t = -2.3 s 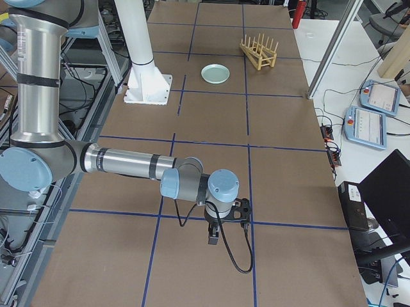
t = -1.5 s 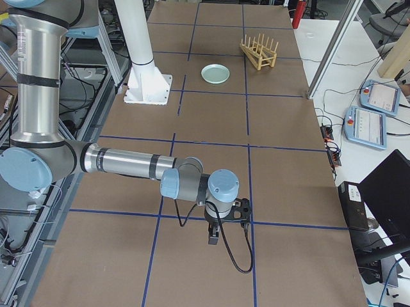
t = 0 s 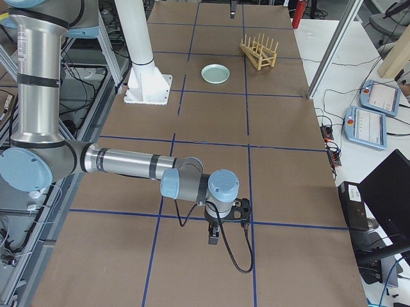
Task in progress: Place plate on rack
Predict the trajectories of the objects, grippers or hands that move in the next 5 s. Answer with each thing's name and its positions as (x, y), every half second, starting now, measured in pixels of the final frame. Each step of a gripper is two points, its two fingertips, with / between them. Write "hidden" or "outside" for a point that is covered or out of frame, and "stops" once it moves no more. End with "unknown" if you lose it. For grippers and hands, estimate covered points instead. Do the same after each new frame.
pale green plate: (215, 74) (215, 74) (215, 74) (215, 74) (215, 74) (215, 74) (215, 74) (215, 74) (215, 73) (215, 73) (223, 55)
robot's left gripper: (230, 17)/(230, 23) (216, 43)/(217, 51) (220, 59)/(222, 68) (219, 72)/(220, 82) (218, 77)/(218, 86) (215, 80)/(215, 87) (214, 81)/(214, 88) (214, 82)/(214, 87) (214, 83)/(214, 87) (214, 85)/(214, 85) (212, 75)/(212, 75)

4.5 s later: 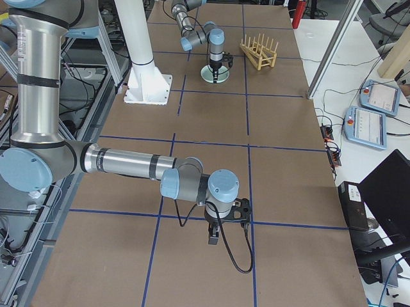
pale green plate: (215, 73) (224, 54) (233, 36) (240, 21) (247, 9) (251, 1) (251, 4) (255, 7) (259, 11) (263, 17) (266, 22)
robot's left gripper: (214, 85)/(214, 85) (212, 74)/(212, 74) (228, 50)/(228, 50) (246, 13)/(246, 13) outside outside outside outside (257, 2)/(257, 2) (261, 11)/(261, 10) (265, 15)/(265, 15)

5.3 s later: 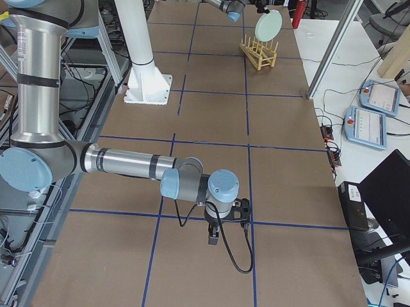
pale green plate: (268, 26) (268, 29) (268, 32) (266, 35) (265, 38) (265, 41) stops
robot's left gripper: (267, 17)/(267, 17) (268, 20)/(268, 20) (267, 25)/(267, 25) (266, 30)/(266, 29) (266, 30)/(266, 30) (266, 31)/(268, 23) (268, 27)/(269, 19) (269, 15)/(269, 12) (268, 2)/(266, 5) outside/(260, 3) outside/(251, 6)

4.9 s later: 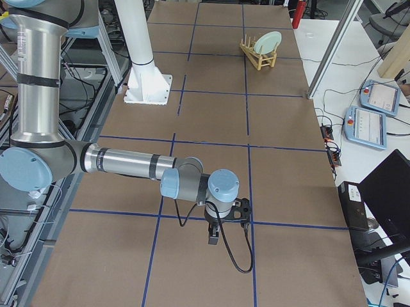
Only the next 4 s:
robot's left gripper: outside/(252, 6) (245, 1)/(243, 7) (234, 1)/(233, 6) outside/(229, 4) stops

